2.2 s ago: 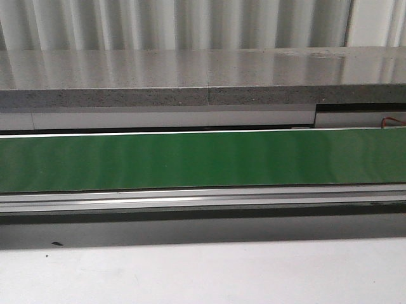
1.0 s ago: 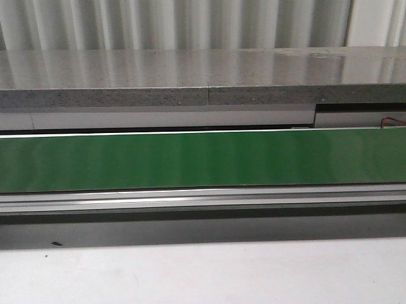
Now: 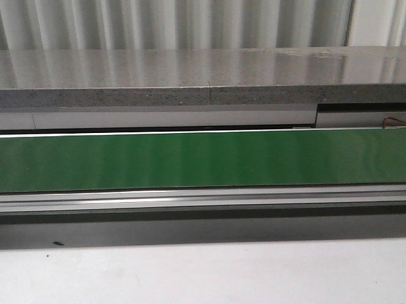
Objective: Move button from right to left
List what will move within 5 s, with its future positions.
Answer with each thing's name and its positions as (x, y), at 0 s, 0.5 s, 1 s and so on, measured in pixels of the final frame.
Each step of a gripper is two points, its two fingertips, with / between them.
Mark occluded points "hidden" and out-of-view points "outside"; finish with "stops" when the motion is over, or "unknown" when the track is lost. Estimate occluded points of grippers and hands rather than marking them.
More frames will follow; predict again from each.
yellow push button switch: hidden hidden hidden hidden hidden hidden hidden hidden (401, 136) (374, 137) (346, 137)

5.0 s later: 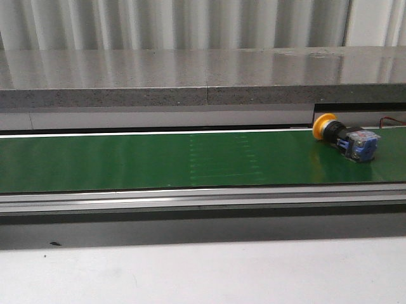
yellow push button switch: (346, 137) (319, 138) (291, 139) (262, 140) (232, 141) (201, 141) (171, 142) (149, 132) (133, 112) (99, 90) (5, 62)
robot's left gripper: outside outside outside outside outside outside/(29, 75) (90, 129)/(147, 108) (119, 162)/(172, 150) (120, 171)/(147, 167) (99, 112)/(123, 107) (3, 86)/(25, 85)

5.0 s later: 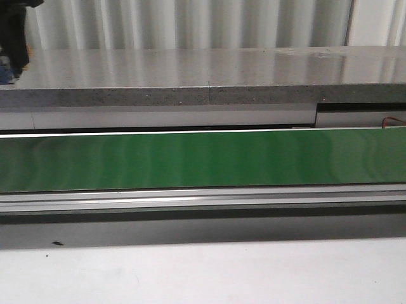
robot's left gripper: (5, 86)/(27, 85) outside outside outside outside outside outside outside outside stops

